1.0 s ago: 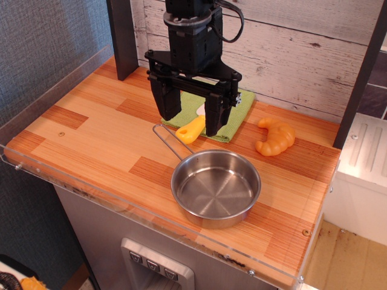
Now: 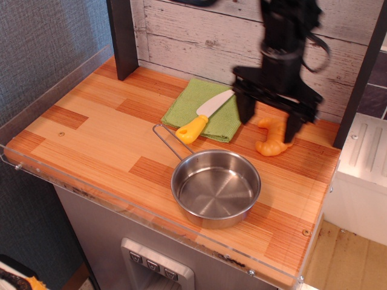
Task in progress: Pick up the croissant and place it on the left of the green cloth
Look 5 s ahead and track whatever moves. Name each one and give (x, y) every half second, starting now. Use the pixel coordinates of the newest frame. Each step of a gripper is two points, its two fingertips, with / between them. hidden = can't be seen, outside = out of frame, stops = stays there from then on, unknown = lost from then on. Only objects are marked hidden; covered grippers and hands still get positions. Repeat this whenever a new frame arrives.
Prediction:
orange toy croissant: (276, 137) (276, 137) (274, 136) (265, 116) (251, 89) (183, 65) (131, 73) (134, 93) (139, 89) stops
black robot gripper: (246, 122)/(288, 141) (254, 135)/(292, 155) (252, 139)/(288, 156) (249, 122)/(280, 134) (235, 98)/(267, 107) (169, 73)/(199, 81) (119, 80)/(146, 88) (121, 97)/(148, 104) (126, 95)/(154, 101) (124, 73)/(158, 80) (161, 50)/(201, 56)

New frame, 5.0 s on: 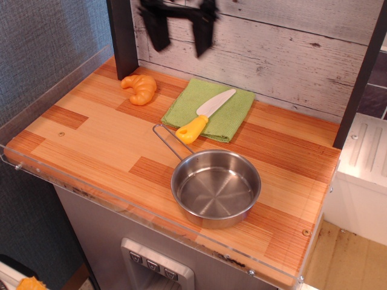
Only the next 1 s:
black robot gripper: (161, 50)/(201, 56) (187, 96)/(229, 112) (174, 105)/(216, 120)

